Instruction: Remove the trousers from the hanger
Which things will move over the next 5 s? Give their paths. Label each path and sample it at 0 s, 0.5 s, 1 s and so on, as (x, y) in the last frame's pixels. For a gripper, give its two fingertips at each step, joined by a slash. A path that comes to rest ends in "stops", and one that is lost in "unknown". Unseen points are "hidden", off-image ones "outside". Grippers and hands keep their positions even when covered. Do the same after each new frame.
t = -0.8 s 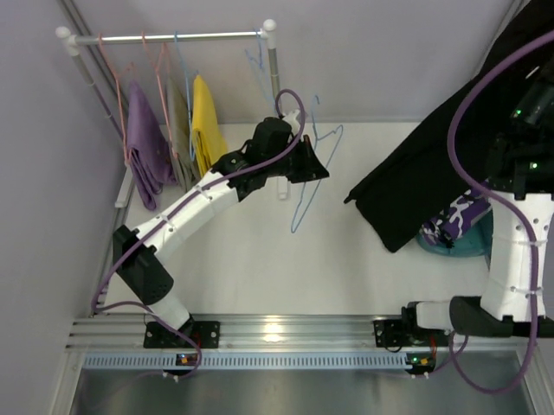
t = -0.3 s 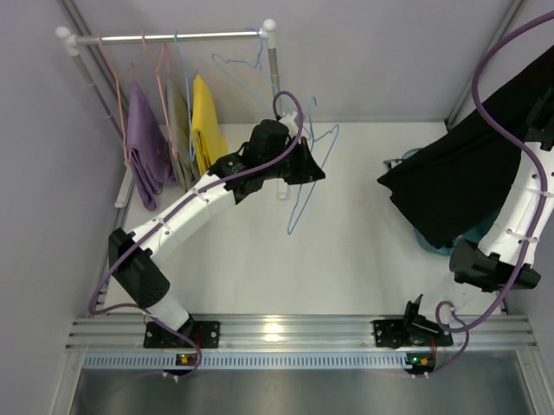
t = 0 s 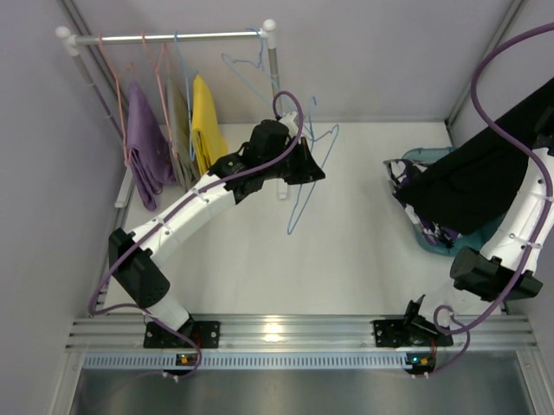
black trousers: (483, 169) (484, 161) (468, 176) (450, 192) (448, 194) stops
light blue wire hanger: (312, 166) (309, 164) (298, 160) (284, 158) (265, 167) (223, 180) (211, 143) (221, 101) (227, 94) stops
robot's left gripper: (324, 176)/(324, 176) (322, 174)/(322, 174) (307, 169)/(307, 169) (296, 165)/(296, 165) (279, 178)/(279, 178) (230, 205)/(230, 205) (230, 151)/(230, 151) (232, 101)/(232, 101) (238, 106)/(240, 105) (224, 107)/(251, 101) (185, 135)/(218, 141)
robot's right gripper: outside outside (514, 88)/(515, 88) (482, 177)/(483, 177) (442, 206)/(472, 208) (439, 189)/(475, 184) (443, 169)/(478, 166) (438, 165)/(470, 164) (438, 165)/(470, 164) (436, 167)/(468, 165) (415, 168)/(445, 165)

